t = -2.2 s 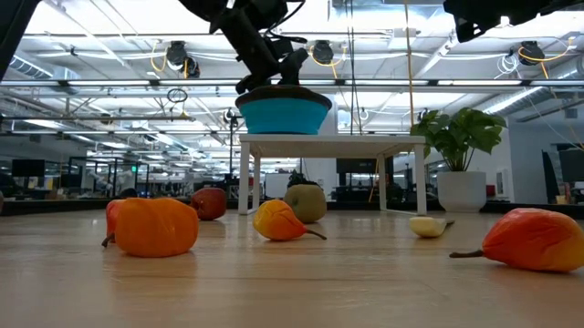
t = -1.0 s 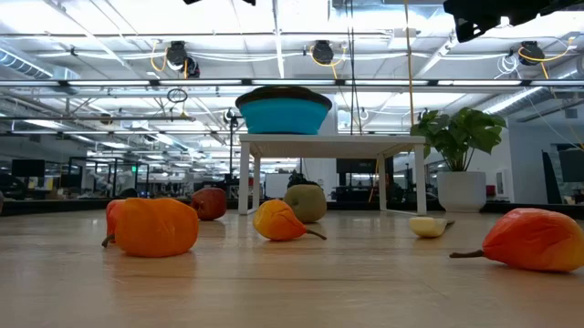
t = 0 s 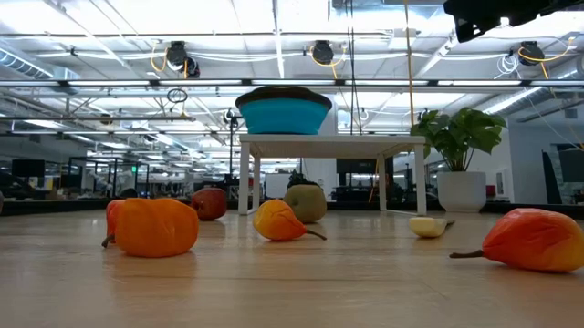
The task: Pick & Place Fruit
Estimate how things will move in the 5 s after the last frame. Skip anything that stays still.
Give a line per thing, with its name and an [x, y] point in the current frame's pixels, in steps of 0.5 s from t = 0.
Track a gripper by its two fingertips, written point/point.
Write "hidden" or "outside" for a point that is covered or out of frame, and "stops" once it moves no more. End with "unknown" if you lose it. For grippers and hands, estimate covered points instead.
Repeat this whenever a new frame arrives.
yellow-brown pear: hidden hidden hidden hidden hidden hidden [20, 106] [248, 15] hidden hidden hidden
robot's left gripper: outside outside outside outside outside outside outside/[64, 110] [261, 45]/outside outside outside outside
robot's right gripper: [447, 8]/[447, 8] [447, 7]/[447, 7] [447, 7]/[447, 7] [447, 7]/[447, 7] [446, 8]/[446, 8] [440, 14]/[440, 14] [440, 14]/[440, 14] [442, 21]/[442, 21] [448, 41]/[448, 41] [470, 45]/[470, 45] [496, 32]/[496, 32]

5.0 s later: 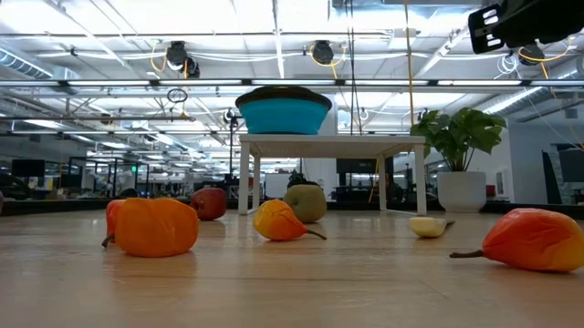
yellow-brown pear: hidden hidden hidden hidden hidden [285, 36] [270, 56] [269, 72] hidden hidden hidden
robot's left gripper: outside outside outside outside [313, 4]/outside [282, 45]/[298, 29] [270, 65]/[286, 53] [268, 81]/[284, 70] [264, 86]/[280, 78] [266, 101]/[282, 95] [263, 103]/[279, 98]
robot's right gripper: [496, 32]/[496, 32] [512, 29]/[512, 29] [525, 32]/[525, 32] [525, 26]/[525, 26] [525, 26]/[525, 26] [526, 19]/[526, 19] [525, 7]/[525, 7] [488, 48]/[488, 48] [474, 51]/[474, 51] [467, 62]/[467, 62] [465, 62]/[465, 62]

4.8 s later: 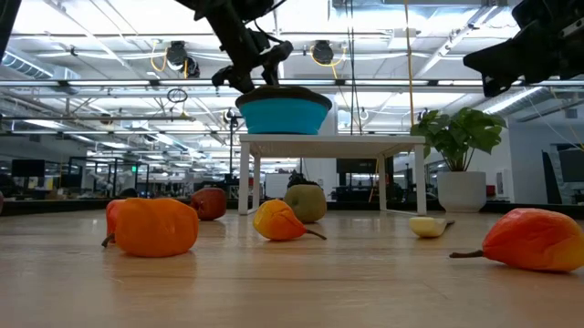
robot's left gripper: [263, 102]/[279, 97] [265, 104]/[282, 99] [266, 110]/[285, 103] [265, 75]/[286, 63] [284, 26]/[302, 2] outside outside [272, 16]/[272, 15] [246, 49]/[246, 49] [193, 57]/[193, 57] [154, 64]/[154, 64]
robot's right gripper: [465, 62]/[465, 62] [465, 62]/[465, 62] [465, 62]/[465, 62] [465, 60]/[465, 60] [465, 57]/[465, 57] [465, 58]/[465, 58] [465, 58]/[465, 58] [465, 58]/[465, 58] [453, 42]/[453, 42] [397, 35]/[397, 35] [345, 67]/[345, 67]

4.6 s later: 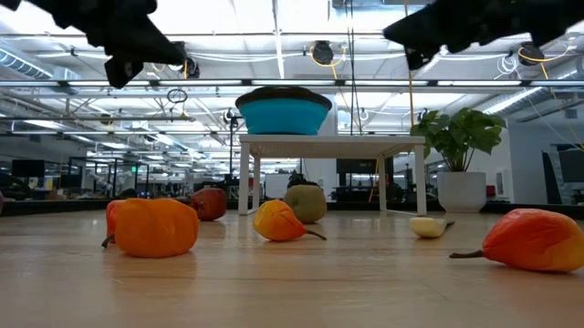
green-brown pear: [305, 203] [305, 203] [305, 203] [305, 203] [305, 203] [305, 203] [306, 203] [308, 203] [307, 196] [291, 106] hidden
robot's left gripper: [184, 60]/[184, 59] [149, 64]/[149, 64] [138, 59]/[137, 57] [135, 56]/[134, 55] [137, 57]/[136, 56] stops
robot's right gripper: [385, 33]/[385, 33] [336, 75]/[336, 75] [316, 122]/[316, 122] [319, 143]/[309, 136] [323, 149]/[303, 138] [316, 174]/[294, 158] [315, 189]/[292, 173] [317, 210]/[293, 195] [316, 205]/[299, 195] [285, 92]/[281, 99] outside

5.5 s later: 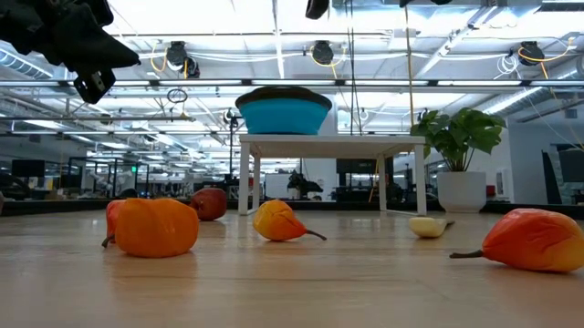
green-brown pear: hidden hidden hidden hidden [281, 8] [286, 28] [291, 48] [298, 61] [297, 60] [288, 49] [282, 36]
robot's left gripper: [139, 59]/[139, 58] [140, 59]/[139, 58] [140, 61]/[139, 58] [138, 66]/[137, 63] [148, 71]/[148, 69] [164, 43]/[164, 40] [183, 24]/[183, 21] [192, 32]/[192, 30] [194, 27]/[194, 24] [229, 23]/[236, 6] [253, 34]/[263, 14]
robot's right gripper: outside outside outside outside outside [287, 40]/[293, 42] [288, 38]/[292, 48] [294, 47]/[298, 57] [292, 49]/[296, 58] [285, 34]/[287, 42] [278, 13]/[279, 17]

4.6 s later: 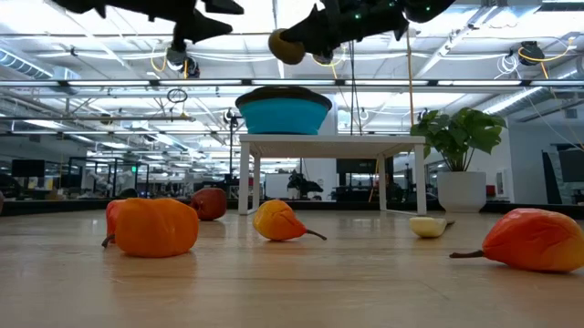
green-brown pear: [287, 46] [281, 34] [279, 27] [280, 26] [280, 25] [279, 28] [276, 33] [266, 59] [261, 81] [261, 93] hidden
robot's left gripper: [236, 28]/[244, 11] [253, 36]/[263, 15] [258, 24]/outside [269, 26]/[278, 0] [276, 28]/[286, 5] [278, 26]/[285, 10] [275, 29]/[283, 14] [259, 54]/[268, 45] [263, 79]/[272, 74] [262, 85]/[271, 81] [262, 87]/[274, 83]
robot's right gripper: [284, 32]/[285, 39] [276, 12]/[278, 14] [274, 23]/[278, 15] [275, 22]/[279, 11] [276, 23]/[279, 11] [276, 24]/[280, 11] [289, 49]/[294, 30] [303, 65]/[306, 46] [319, 28]/[328, 15] [324, 19]/[334, 7] [324, 18]/[334, 7]

